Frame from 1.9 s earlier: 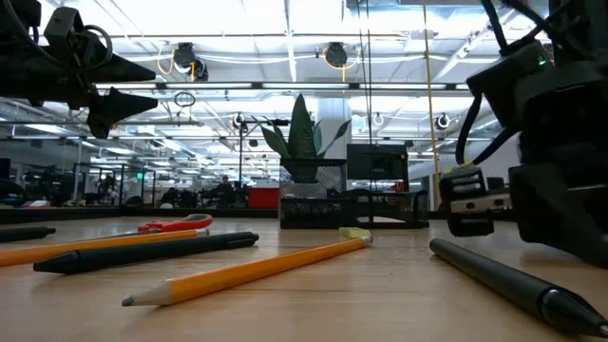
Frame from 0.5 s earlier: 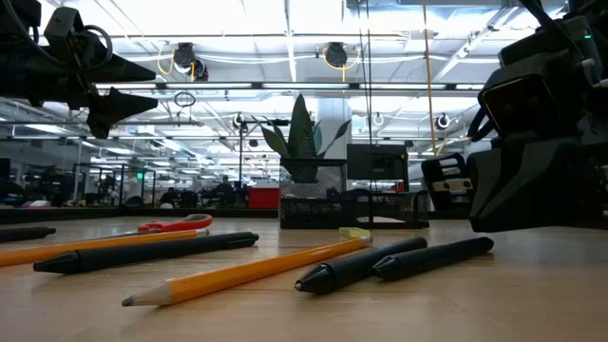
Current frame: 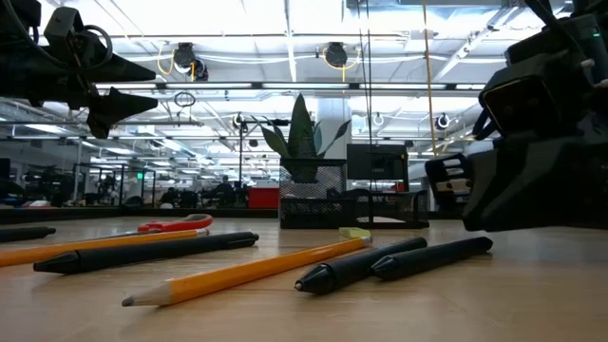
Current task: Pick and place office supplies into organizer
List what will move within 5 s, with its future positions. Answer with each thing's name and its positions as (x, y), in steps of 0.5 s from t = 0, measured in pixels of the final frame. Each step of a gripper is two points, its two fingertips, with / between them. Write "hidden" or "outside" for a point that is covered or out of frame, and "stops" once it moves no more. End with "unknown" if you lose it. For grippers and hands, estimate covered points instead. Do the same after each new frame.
black pen: (433, 258) (433, 258) (437, 258) (410, 202) (382, 145) (354, 131) (321, 148) (302, 124) stops
black pen: (361, 265) (361, 265) (361, 265) (347, 261) (333, 258) (324, 256) stops
yellow pencil: (249, 272) (249, 272) (249, 272) (233, 264) (217, 257) (207, 253) stops
robot's left gripper: (160, 103)/(156, 77) (160, 103)/(156, 77) (160, 103)/(156, 77) (160, 103)/(156, 77) (160, 103)/(156, 77) (160, 100)/(156, 75) (150, 101)/(141, 60) (144, 126)/(149, 81) (176, 118)/(188, 67) (231, 127)/(252, 69) (251, 150)/(276, 90)
robot's right gripper: (482, 223)/(470, 222) (507, 251)/(453, 240) (499, 258)/(474, 253) (482, 238)/(473, 237) (475, 202)/(469, 202) (432, 172)/(427, 172) (416, 171)/(411, 171) (381, 136)/(378, 135) (371, 137)/(369, 136) stops

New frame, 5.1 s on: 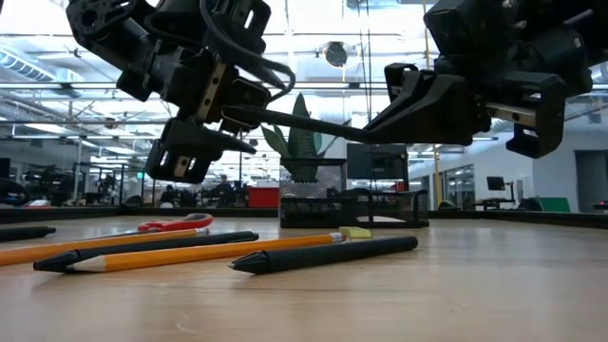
black pen: (298, 124) (297, 109) (302, 114) (307, 119) (312, 124) (329, 74) (341, 41) (341, 40) (341, 38) (335, 57) (326, 92)
robot's left gripper: (252, 149)/(277, 88) (265, 131)/(278, 97) (270, 122)/(275, 107) (271, 137)/(273, 128) (288, 133)/(289, 127) (318, 74)/(318, 69) (325, 58)/(325, 52) (325, 60)/(325, 55) (325, 59)/(325, 53) (325, 75)/(326, 60) (297, 69)/(295, 35)
robot's right gripper: (374, 136)/(370, 134) (369, 126)/(366, 125) (365, 116)/(362, 115) (359, 80)/(353, 81) outside/(366, 6) (418, 26)/(402, 42) (378, 30)/(368, 48) (358, 5)/(347, 28) (347, 7)/(345, 12) (345, 15)/(343, 20) (344, 49)/(344, 51)

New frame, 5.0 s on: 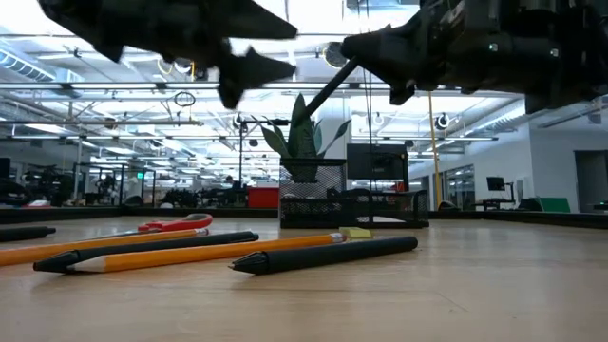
black pen: (326, 92) (321, 111) (313, 116) (321, 143) (323, 160) (322, 171) (321, 181) stops
robot's left gripper: (297, 69)/(295, 35) (232, 40)/(226, 12) (229, 46)/(223, 18) (230, 45)/(223, 17) (230, 45)/(223, 16) (230, 46)/(223, 16) (229, 50)/(223, 21) (229, 54)/(223, 24) stops
robot's right gripper: (344, 49)/(344, 51) (328, 74)/(329, 75) (311, 88)/(313, 88) (317, 110)/(319, 111) (318, 137)/(320, 138) (316, 143)/(319, 144) (300, 97)/(299, 103) (382, 86)/(357, 94) (413, 155)/(381, 156) (407, 237)/(371, 229) (416, 266)/(391, 258)

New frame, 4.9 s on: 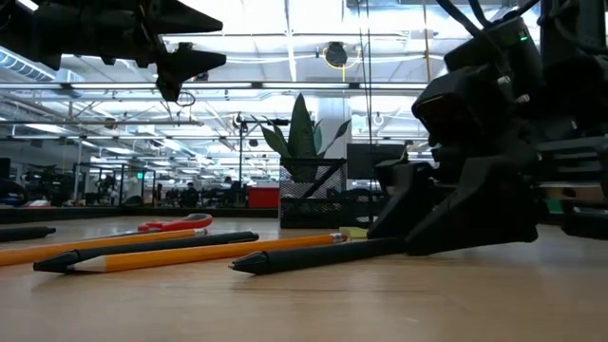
black pen: (324, 256) (310, 251) (305, 227) (293, 177) (280, 138) (265, 133) (258, 122) (258, 127) (257, 131) (260, 125) (267, 112)
robot's left gripper: (228, 58)/(222, 27) (228, 58)/(223, 27) (224, 75)/(222, 39) (216, 102)/(219, 57) (248, 94)/(258, 39) (233, 135)/(252, 84) (216, 164)/(239, 114) (226, 167)/(248, 110) (232, 147)/(241, 124) (234, 135)/(235, 128) (245, 138)/(245, 133)
robot's right gripper: (417, 264)/(387, 254) (414, 264)/(406, 262) (396, 225)/(388, 224) (370, 152)/(363, 152) (348, 153)/(343, 152) (339, 150)/(335, 148) (326, 138)/(323, 137) (328, 150)/(325, 148) (329, 147)/(325, 145) (333, 135)/(326, 133) (333, 45)/(315, 47)

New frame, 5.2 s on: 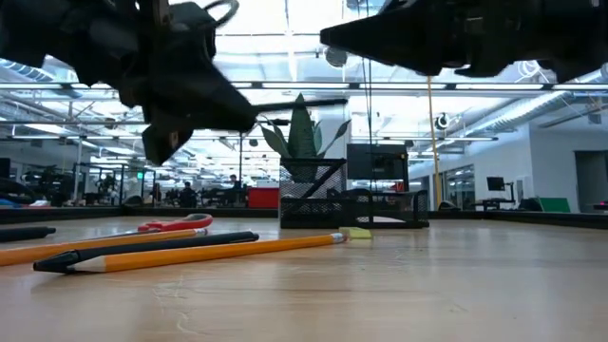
black pen: (270, 107) (284, 20) (290, 14) (294, 10) (294, 11) (293, 11) (292, 29) (300, 94) (311, 124) (318, 139) (324, 152)
robot's left gripper: (253, 119)/(254, 113) (271, 37)/(271, 29) (281, 31)/(282, 22) (281, 30)/(282, 22) (281, 31)/(282, 22) (281, 32)/(281, 21) (275, 53)/(275, 18) (247, 68)/(251, 24) (249, 51)/(258, 17) (248, 59)/(257, 26) (249, 57)/(257, 23)
robot's right gripper: (333, 41)/(326, 41) outside outside/(349, 18) outside/(327, 4) outside/(324, 9) outside outside/(327, 4) (334, 60)/(334, 63) (332, 68)/(333, 69) (327, 86)/(329, 87) (330, 119)/(332, 119)

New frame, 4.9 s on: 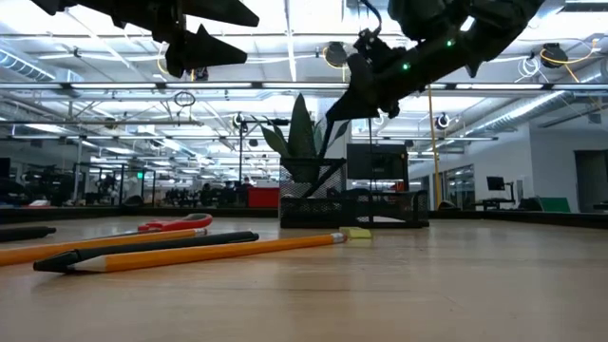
black pen: (323, 150) (329, 161) (335, 172) stops
yellow pencil: (207, 253) (207, 253) (207, 253) (207, 253) (207, 253) (207, 253) (207, 253) (205, 242) (196, 189) (200, 140) (207, 116)
robot's left gripper: (249, 57)/(257, 23) (249, 57)/(257, 23) (249, 58)/(255, 23) (249, 59)/(254, 25) (249, 58)/(254, 24) (250, 57)/(254, 23) (249, 55)/(253, 22) (249, 56)/(254, 21) (247, 62)/(252, 25) (237, 58)/(240, 9) (207, 88)/(216, 42)
robot's right gripper: (330, 113)/(332, 114) (327, 131)/(332, 132) (307, 95)/(310, 99) (358, 73)/(342, 78) (363, 146)/(344, 145) (344, 213)/(327, 210) (348, 241)/(331, 235) (348, 241)/(343, 239) (352, 228)/(350, 228) (350, 153)/(347, 152) (334, 123)/(333, 122)

